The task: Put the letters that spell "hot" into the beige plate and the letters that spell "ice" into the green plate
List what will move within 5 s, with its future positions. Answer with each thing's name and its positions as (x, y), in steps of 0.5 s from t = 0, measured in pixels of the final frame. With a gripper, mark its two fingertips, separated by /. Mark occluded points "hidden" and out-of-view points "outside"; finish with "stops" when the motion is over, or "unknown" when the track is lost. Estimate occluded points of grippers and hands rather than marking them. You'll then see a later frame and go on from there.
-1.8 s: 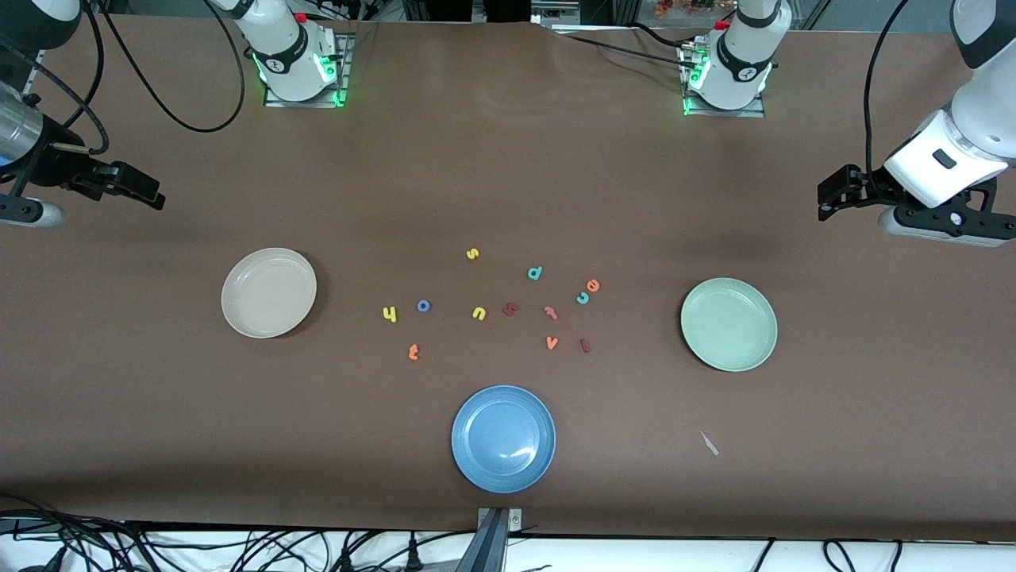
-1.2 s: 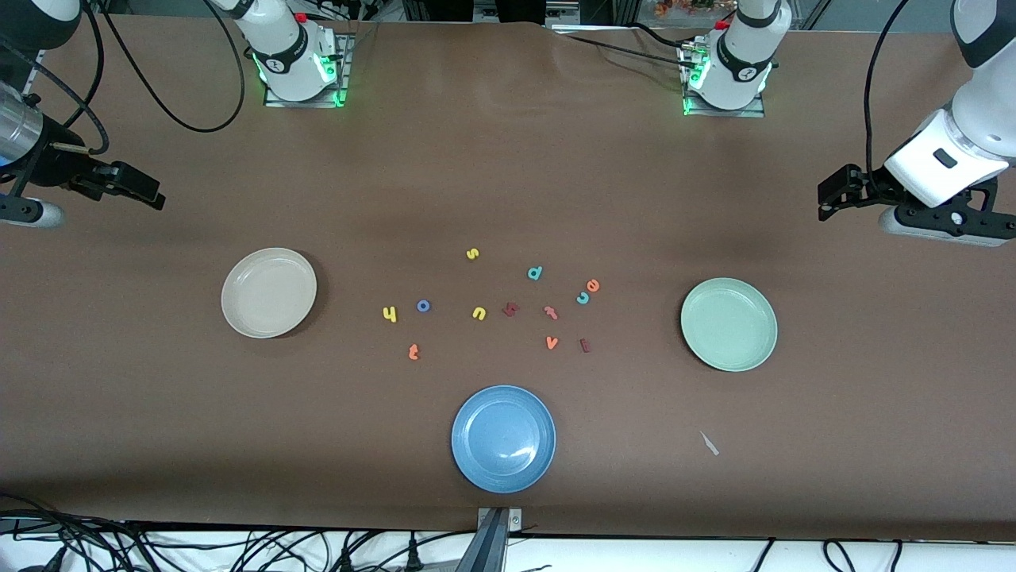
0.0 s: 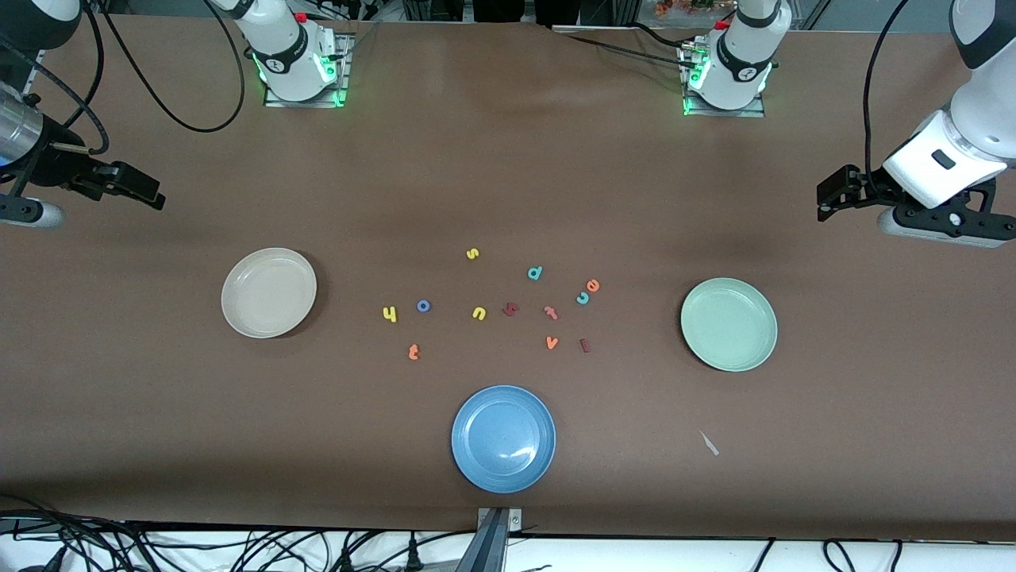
robot's left gripper: (820, 215)/(884, 224) (820, 216)/(884, 224) (821, 216)/(885, 225) (823, 216)/(887, 225) (823, 216)/(887, 225) (823, 216)/(887, 225) (828, 219)/(892, 227) (794, 231)/(855, 242) (720, 253)/(774, 270) (640, 282)/(686, 302) (587, 280)/(628, 297)
robot's right gripper: (103, 195)/(159, 204) (103, 195)/(159, 204) (103, 195)/(159, 204) (103, 195)/(159, 204) (103, 195)/(159, 204) (103, 195)/(159, 204) (105, 196)/(161, 204) (179, 227)/(232, 230) (286, 293)/(333, 291) (347, 317)/(389, 316) (361, 319)/(402, 319)

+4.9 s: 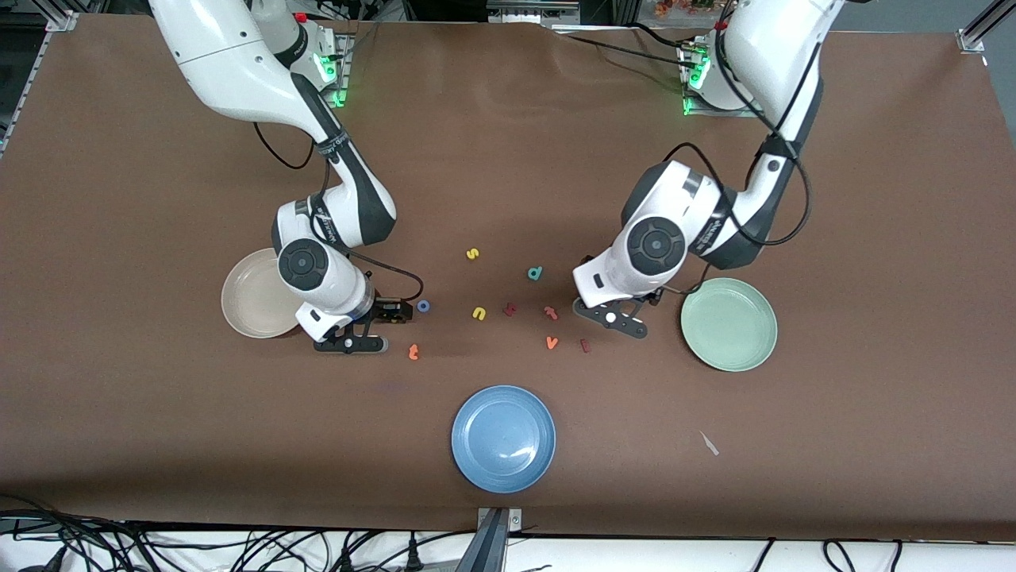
yellow letter h: hidden hidden (389, 315) (390, 318) (391, 319) (392, 319) (361, 324) (286, 313) (258, 296) (273, 297) hidden
robot's left gripper: (591, 277)/(633, 294) (583, 282)/(621, 298) (575, 276)/(611, 292) (579, 279)/(603, 289) (586, 283)/(597, 288) (591, 280)/(602, 285) (661, 296)/(672, 302) (696, 304)/(706, 310) (701, 309)/(717, 318) (660, 297)/(699, 318) (601, 285)/(641, 303)
robot's right gripper: (360, 319)/(401, 320) (363, 317)/(404, 317) (375, 312)/(406, 312) (383, 311)/(401, 311) (386, 311)/(399, 311) (388, 311)/(399, 312) (356, 316)/(368, 316) (266, 304)/(278, 303) (252, 288)/(263, 287) (247, 288)/(274, 286) (283, 293)/(324, 291)

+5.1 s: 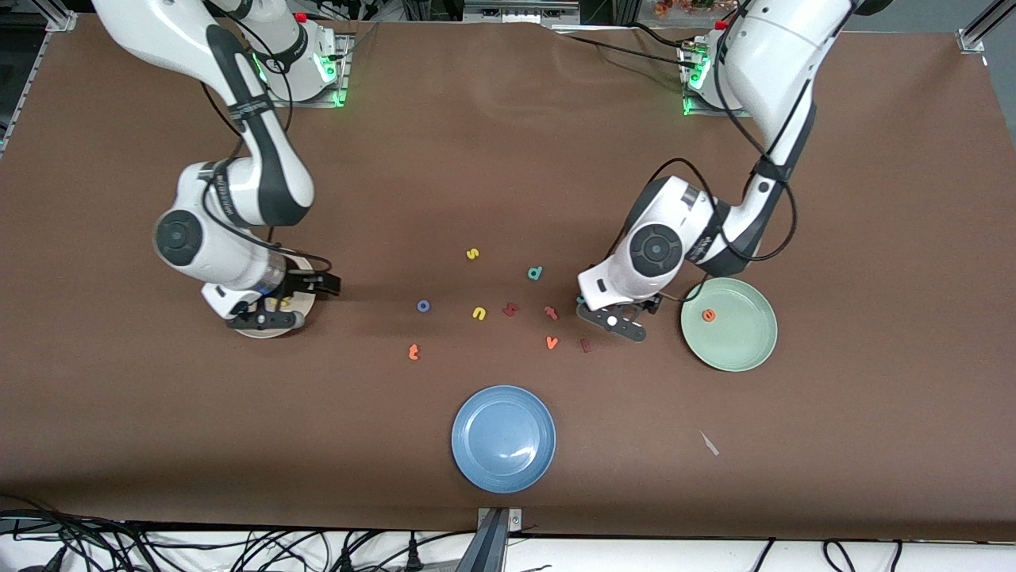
robot's left gripper: (595, 286)/(634, 303) (568, 288)/(605, 307) (565, 290)/(598, 307) (575, 297)/(589, 304) (584, 295)/(591, 299) (636, 303)/(644, 308) (707, 313)/(714, 319) (730, 303)/(738, 311) (701, 294)/(732, 323) (642, 293)/(680, 314) (591, 316)/(634, 320)
robot's right gripper: (292, 293)/(333, 292) (359, 295)/(398, 303) (408, 291)/(446, 299) (412, 295)/(442, 302) (420, 300)/(435, 304) (420, 301)/(433, 305) (423, 303)/(430, 305) (424, 304)/(429, 305) (417, 303)/(438, 310) (405, 307)/(430, 314) (407, 310)/(430, 317)

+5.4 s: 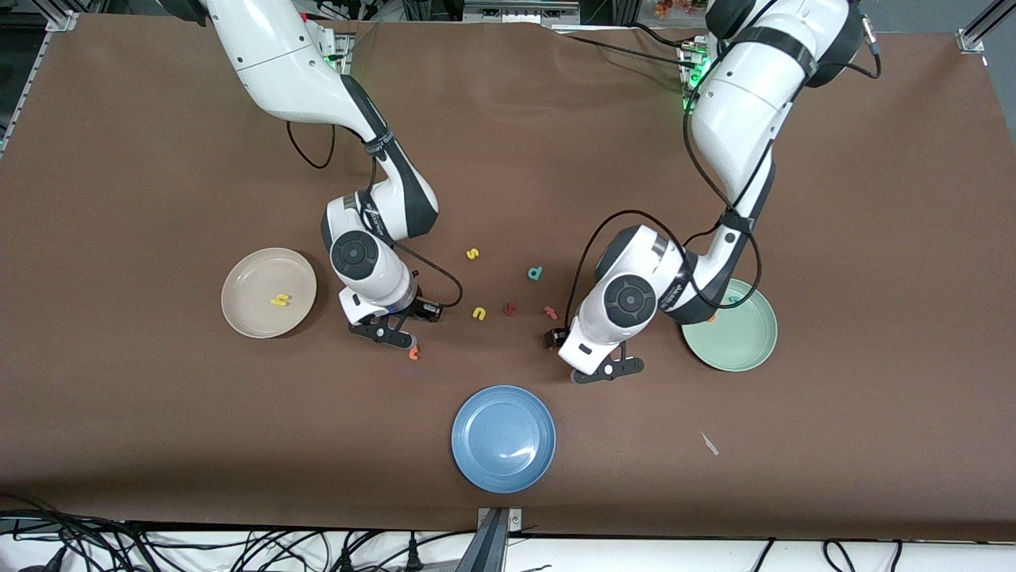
robot's left gripper: (557, 340)/(598, 332) (567, 345)/(592, 340) (570, 341)/(586, 338) (580, 342)/(583, 341) (604, 337)/(607, 337) (663, 328)/(666, 328) (698, 326)/(701, 326) (728, 329)/(731, 330) (724, 329)/(739, 335) (712, 315)/(754, 332) (708, 302)/(753, 321)
robot's right gripper: (410, 313)/(430, 319) (413, 314)/(427, 318) (415, 315)/(426, 318) (366, 319)/(378, 321) (281, 303)/(294, 303) (261, 279)/(280, 279) (306, 298)/(347, 302) (366, 322)/(407, 330) (385, 337)/(424, 347) (397, 345)/(429, 353) (404, 348)/(420, 352)

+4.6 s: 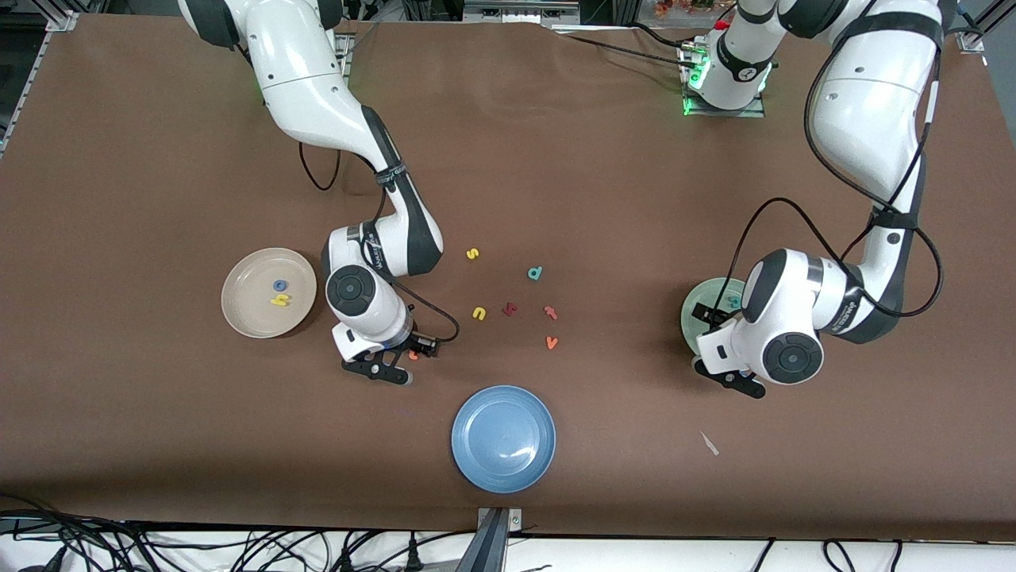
orange letter t: (413, 351) (413, 353) (410, 353) (334, 325) (292, 298) (300, 281) stops
robot's left gripper: (705, 310)/(747, 328) (713, 301)/(758, 320) (731, 288)/(783, 308) (769, 244)/(828, 264) (809, 221)/(874, 234) (821, 199)/(884, 205) (819, 193)/(882, 199) (821, 194)/(884, 199) stops
robot's right gripper: (399, 346)/(427, 353) (405, 348)/(419, 352) (405, 348)/(413, 351) (332, 333)/(340, 334) (269, 287)/(277, 288) (257, 282)/(290, 285) (247, 283)/(290, 287) (231, 281)/(278, 278) (163, 253)/(218, 250) (111, 191)/(171, 186) (105, 199)/(166, 194)

